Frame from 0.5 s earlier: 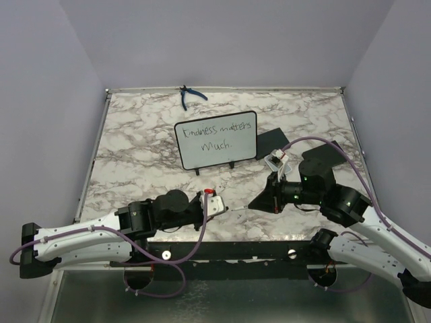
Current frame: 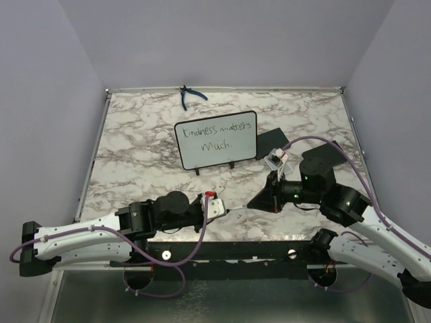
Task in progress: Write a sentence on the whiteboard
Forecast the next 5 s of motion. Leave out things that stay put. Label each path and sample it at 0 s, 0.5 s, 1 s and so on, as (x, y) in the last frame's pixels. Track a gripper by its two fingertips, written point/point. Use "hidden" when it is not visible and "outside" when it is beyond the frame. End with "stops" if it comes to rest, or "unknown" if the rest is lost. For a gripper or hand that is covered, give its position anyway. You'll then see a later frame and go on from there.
robot's left gripper: (223, 214)/(223, 214) (224, 215)/(224, 215) (223, 215)/(223, 215) (223, 215)/(223, 215) (224, 216)/(224, 216) (224, 217)/(224, 217) (227, 219)/(227, 219) (229, 221)/(229, 221) (232, 221)/(232, 221) stops
robot's right gripper: (248, 204)/(249, 203) (248, 204)/(248, 203) (248, 204)/(249, 203) (248, 207)/(248, 206) (246, 207)/(246, 206) (242, 209)/(242, 208) (239, 212)/(240, 211) (239, 215)/(239, 214) stops

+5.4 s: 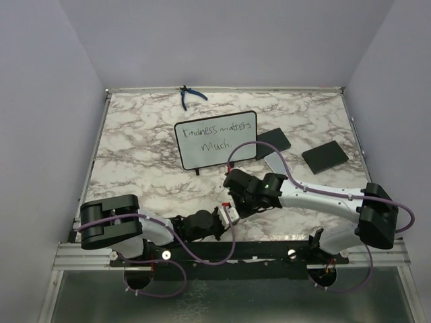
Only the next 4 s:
black marker cap: hidden hidden hidden hidden (261, 186) (270, 182) stops
robot's left gripper: (236, 221)/(236, 221) (236, 221)/(236, 221) (234, 214)/(238, 221) (219, 186)/(236, 201) (200, 163)/(220, 169) (178, 155)/(198, 156) (154, 146)/(176, 144) (116, 132)/(142, 124) (113, 135)/(139, 127)
robot's right gripper: (239, 216)/(240, 216) (239, 217)/(240, 216) (238, 216)/(240, 216) (255, 195)/(257, 195) (268, 188)/(269, 188) (264, 188)/(276, 194) (265, 163)/(286, 168) (306, 135)/(329, 141) (310, 133)/(334, 139)

